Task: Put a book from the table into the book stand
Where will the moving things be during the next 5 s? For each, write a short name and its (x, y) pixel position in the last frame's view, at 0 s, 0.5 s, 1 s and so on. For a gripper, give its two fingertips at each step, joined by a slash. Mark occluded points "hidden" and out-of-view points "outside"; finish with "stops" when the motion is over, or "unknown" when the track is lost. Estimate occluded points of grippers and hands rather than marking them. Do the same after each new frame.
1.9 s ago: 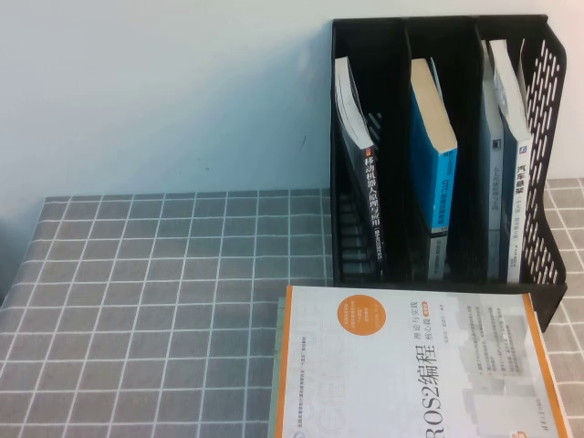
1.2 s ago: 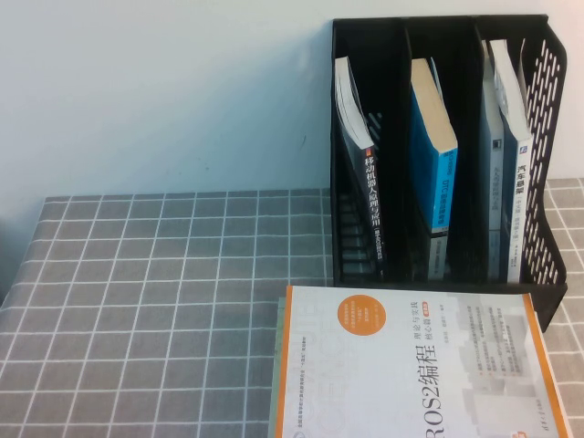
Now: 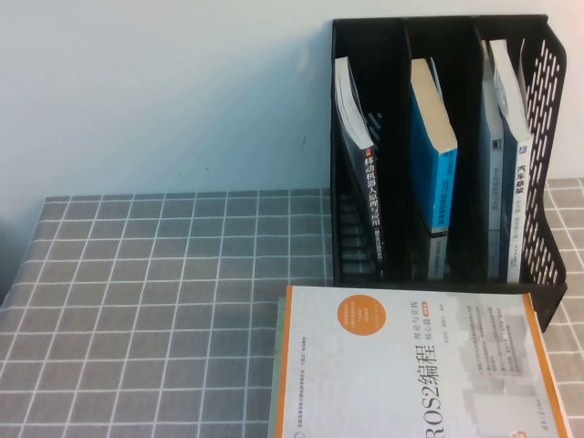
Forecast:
white and orange ROS2 book: (418, 379) (418, 379) (416, 378) (397, 377) (354, 376) (337, 376) (337, 376) (333, 368) (326, 354) (313, 304) (291, 119)
robot's left gripper: outside (138, 326)/(138, 326) (265, 355)/(265, 355) (264, 338)/(264, 338) (231, 313)/(243, 294) (182, 351)/(199, 316) (222, 390)/(239, 355) (234, 393)/(250, 366) (241, 377)/(244, 372) (229, 300)/(233, 295) (158, 44)/(161, 34)
robot's right gripper: outside outside (551, 388)/(551, 388) (528, 377)/(528, 377) (468, 384)/(468, 384) (466, 383)/(466, 383) (466, 383)/(466, 383) (466, 383)/(466, 383) (468, 382)/(468, 382) (548, 299)/(549, 299) (556, 289)/(556, 289)

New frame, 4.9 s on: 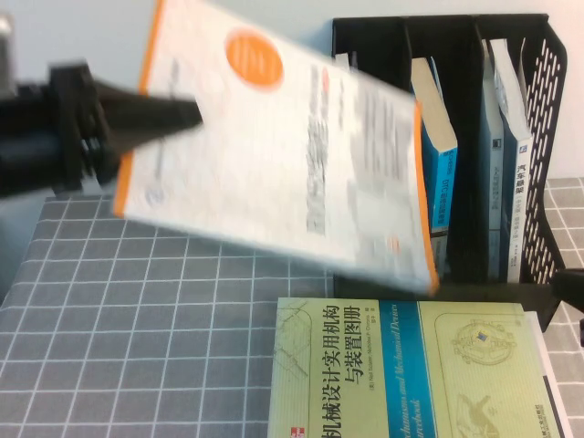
white and orange ROS2 book: (286, 147) (312, 7) (341, 38) (370, 68) (323, 111) (317, 120) (324, 118) (331, 129) (337, 139) (360, 160) (363, 159)
thin black book with white lettering: (361, 168) (351, 168) (351, 168) (351, 168) (351, 168) (347, 168) (342, 168) (341, 169) (340, 170) (344, 170) (347, 169)
robot's left gripper: (189, 115)/(192, 107) outside (332, 13)/(341, 5) outside (256, 20)/(265, 13) (251, 32)/(260, 26) (268, 44)/(276, 38) (284, 82)/(293, 79) (295, 85)/(304, 82) (307, 68)/(338, 59) (310, 57)/(310, 57)
robot's right gripper: (553, 292)/(553, 292) (570, 279)/(570, 279) (564, 282)/(564, 282) (553, 288)/(553, 288) (548, 330)/(548, 330) (547, 352)/(548, 352) (546, 353)/(546, 353) (540, 356)/(540, 356) (534, 355)/(534, 355) (496, 337)/(496, 337) (377, 350)/(377, 350)

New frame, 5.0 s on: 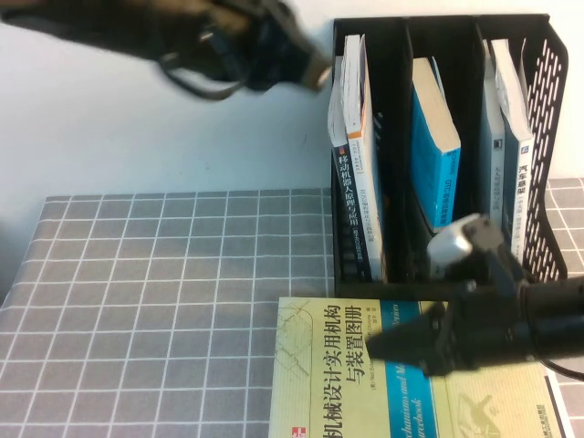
robot's left gripper: (310, 57)/(310, 57) (145, 183)/(145, 183) (107, 303)/(107, 303) (102, 261)/(102, 261) (84, 192)/(84, 192) (84, 193)/(84, 193) outside outside stops
robot's right gripper: (377, 350)/(377, 350) (535, 434)/(535, 434) outside outside outside outside outside stops

